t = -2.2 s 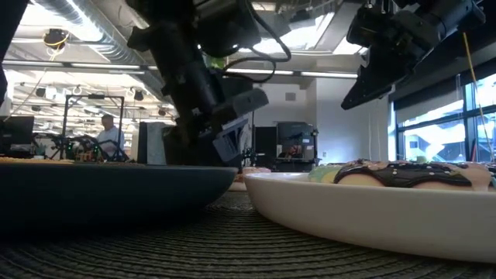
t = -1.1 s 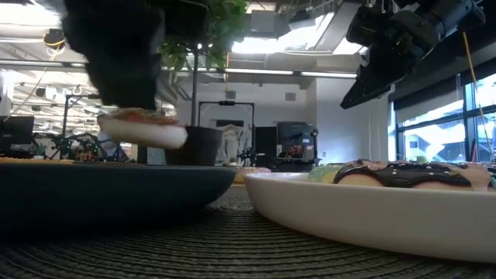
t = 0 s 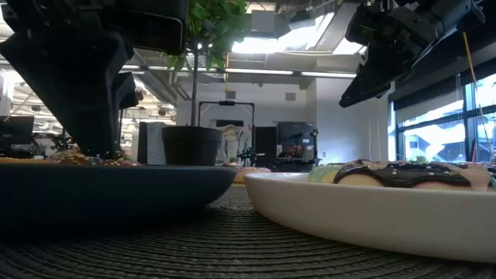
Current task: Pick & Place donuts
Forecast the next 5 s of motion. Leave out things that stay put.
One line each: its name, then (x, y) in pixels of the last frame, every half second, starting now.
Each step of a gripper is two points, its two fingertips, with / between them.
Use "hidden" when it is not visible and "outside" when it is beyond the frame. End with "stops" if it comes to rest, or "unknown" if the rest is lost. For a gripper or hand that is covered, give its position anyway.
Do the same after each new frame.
large white-iced donut: hidden hidden hidden hidden hidden hidden hidden hidden (296, 46) (352, 82) (328, 136)
robot's left gripper: (109, 166)/(107, 165) (99, 172)/(98, 171) (107, 172)/(101, 170) (72, 136)/(73, 136) (80, 134)/(84, 137) (90, 173)/(94, 176) (91, 177)/(93, 179) (150, 125)/(150, 125) (300, 14)/(300, 13) (359, 41)/(359, 41) (337, 98)/(337, 98)

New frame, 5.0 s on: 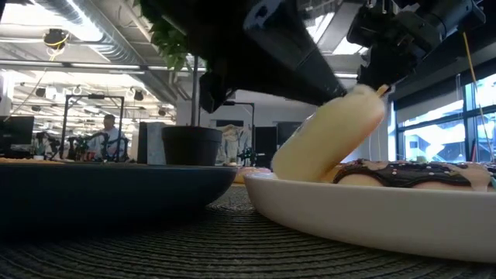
large white-iced donut: (328, 136) (309, 154) stops
large pink-iced donut: (250, 176) (250, 176) (250, 176) (250, 176) (250, 176) (250, 176) (250, 176) (251, 173) (265, 143) (351, 81) (414, 85)
robot's left gripper: (337, 98)/(337, 98) (318, 119)/(320, 117) (307, 123)/(323, 106) (218, 92)/(225, 86) (172, 83)/(176, 79) (171, 73)/(176, 70) (171, 74)/(175, 71) (171, 74)/(175, 71) (171, 74)/(175, 71) (172, 73)/(176, 70) (174, 71)/(179, 67)
robot's right gripper: (345, 103)/(343, 108) (345, 103)/(343, 108) (345, 103)/(343, 108) (329, 90)/(326, 93) (270, 112)/(271, 114) (246, 162)/(247, 158) (249, 172)/(252, 168) (252, 175)/(253, 172) (259, 141)/(259, 141) (356, 56)/(355, 58) (452, 58)/(449, 61)

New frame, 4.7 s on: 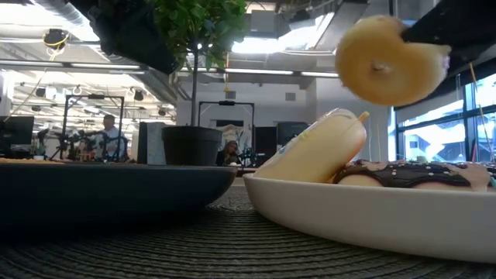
large pink-iced donut: (392, 61) (428, 101) (454, 130) (463, 139) stops
small purple-iced donut: hidden hidden hidden hidden hidden hidden hidden hidden hidden (265, 116) (254, 150)
robot's left gripper: (173, 72)/(177, 68) (175, 70)/(178, 67) (186, 64)/(190, 62) (186, 65)/(190, 63) (187, 65)/(191, 62) (190, 62)/(194, 58) (189, 63)/(194, 59) (189, 64)/(192, 60) (188, 65)/(192, 60) (179, 70)/(179, 62) (176, 70)/(175, 61)
robot's right gripper: (397, 46)/(396, 48) (470, 73)/(466, 75) (491, 133)/(487, 134) outside/(490, 146) outside/(468, 103) outside outside outside (377, 119)/(377, 120) (268, 109)/(267, 110) (251, 161)/(250, 161)

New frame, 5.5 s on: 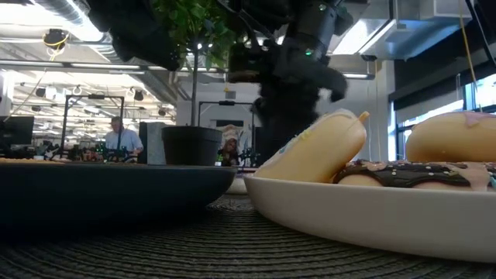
small purple-iced donut: (243, 184) (243, 184) (243, 184) (243, 184) (242, 185) (226, 146) (164, 91) (96, 122) (85, 143) (80, 149) (79, 150)
robot's left gripper: (179, 69)/(179, 60) (219, 56)/(220, 47) (248, 126)/(251, 121) (242, 167)/(245, 166) (239, 180)/(241, 179) (238, 153)/(238, 153) (171, 86)/(171, 86) (109, 115)/(109, 115) (104, 131)/(104, 131) (105, 132)/(104, 131) (131, 93)/(128, 88)
robot's right gripper: (265, 165)/(260, 164) (336, 120)/(333, 121) (359, 106)/(357, 108) (356, 104)/(353, 106) (355, 103)/(353, 105) (355, 103)/(353, 105) (354, 102)/(352, 104) (346, 93)/(345, 96) stops

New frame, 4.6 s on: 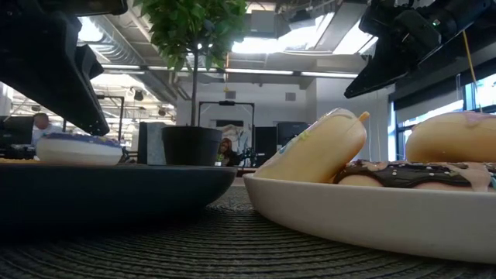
robot's left gripper: (105, 132)/(104, 131) (148, 65)/(147, 58) (182, 51)/(183, 46) (144, 58)/(141, 51) (127, 65)/(125, 59) (135, 71)/(132, 66) (138, 75)/(136, 70) stops
robot's right gripper: (346, 93)/(345, 96) (346, 91)/(344, 95) (372, 97)/(368, 102) (389, 91)/(384, 97) (387, 90)/(384, 95) (386, 84)/(383, 89) (382, 78)/(379, 84) (385, 77)/(381, 82) (387, 63)/(382, 68) (387, 71)/(382, 76) (387, 72)/(382, 77)

